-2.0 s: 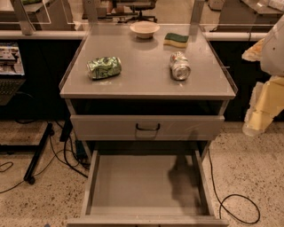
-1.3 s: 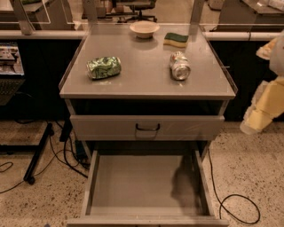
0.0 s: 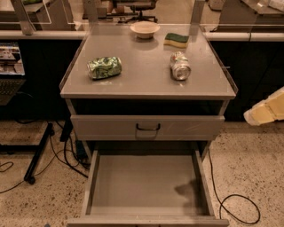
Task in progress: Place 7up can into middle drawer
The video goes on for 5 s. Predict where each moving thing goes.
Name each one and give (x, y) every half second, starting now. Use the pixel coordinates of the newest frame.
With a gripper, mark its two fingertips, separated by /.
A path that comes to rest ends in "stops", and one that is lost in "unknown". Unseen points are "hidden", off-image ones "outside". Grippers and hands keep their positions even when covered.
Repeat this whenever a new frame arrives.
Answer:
gripper with yellow fingers: (246, 117)/(282, 86) (232, 94)/(282, 78) (215, 68)/(271, 53) (210, 58)/(262, 44) (209, 57)/(261, 45) (201, 59)/(253, 55) (182, 56)/(230, 59) (174, 44)/(219, 55) (173, 43)/(216, 56) (168, 48)/(208, 62) (162, 52)/(199, 69)

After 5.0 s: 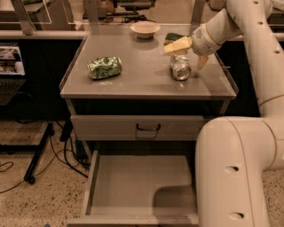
silver 7up can: (180, 66) (180, 66) (180, 66) (179, 66) (179, 66) (180, 66) (182, 65) (196, 68) (207, 75) (214, 84) (214, 91)
gripper with yellow fingers: (162, 52)/(199, 69) (160, 53)/(197, 65) (166, 58)/(191, 64) (170, 61)/(186, 63) (170, 61)/(185, 64) (171, 61)/(185, 64) (174, 60)/(185, 63) (189, 63)/(199, 65) (201, 68)/(210, 72) (207, 74)/(217, 82) (208, 80)/(218, 89)

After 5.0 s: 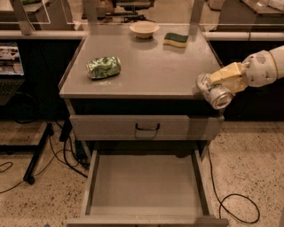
silver 7up can: (214, 91) (215, 93) (222, 94) (229, 99) (226, 119) (220, 137) (205, 153) (195, 160) (189, 169) (188, 175) (188, 181)
gripper with yellow fingers: (208, 80)/(218, 89) (208, 82)/(219, 92) (218, 83)/(227, 95) (226, 89)/(234, 103) (224, 109)/(232, 124) (218, 128)/(225, 142) (203, 144)/(209, 157) (193, 152)/(199, 165) (185, 159)/(192, 173) (185, 165)/(192, 179) (185, 171)/(192, 185)

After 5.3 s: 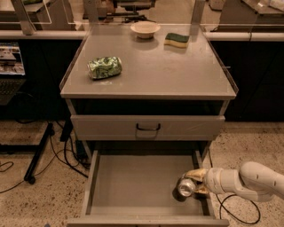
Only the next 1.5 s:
gripper with yellow fingers: (185, 175)/(192, 189) (186, 178)/(194, 192) (186, 179)/(194, 193) (185, 174)/(194, 195)

